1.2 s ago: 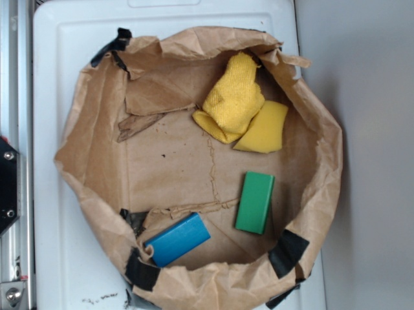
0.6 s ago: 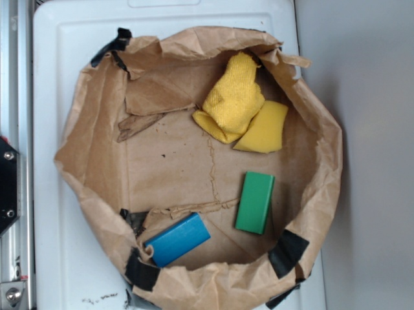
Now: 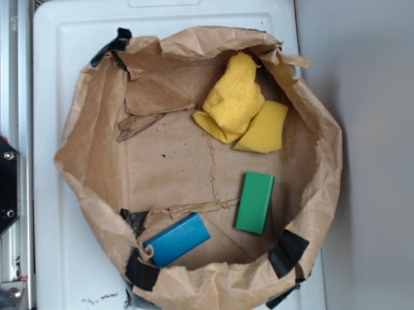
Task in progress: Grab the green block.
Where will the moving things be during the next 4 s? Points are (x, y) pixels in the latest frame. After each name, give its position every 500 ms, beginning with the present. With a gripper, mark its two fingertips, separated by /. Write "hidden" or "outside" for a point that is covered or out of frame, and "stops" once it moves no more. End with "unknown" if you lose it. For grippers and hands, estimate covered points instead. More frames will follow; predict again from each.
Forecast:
robot gripper: outside outside (110, 181)/(129, 242) (138, 184)/(159, 236) (185, 189)/(210, 227) (217, 191)/(247, 220) (239, 192)/(275, 214) (229, 194)/(273, 208) (234, 199)/(275, 211)

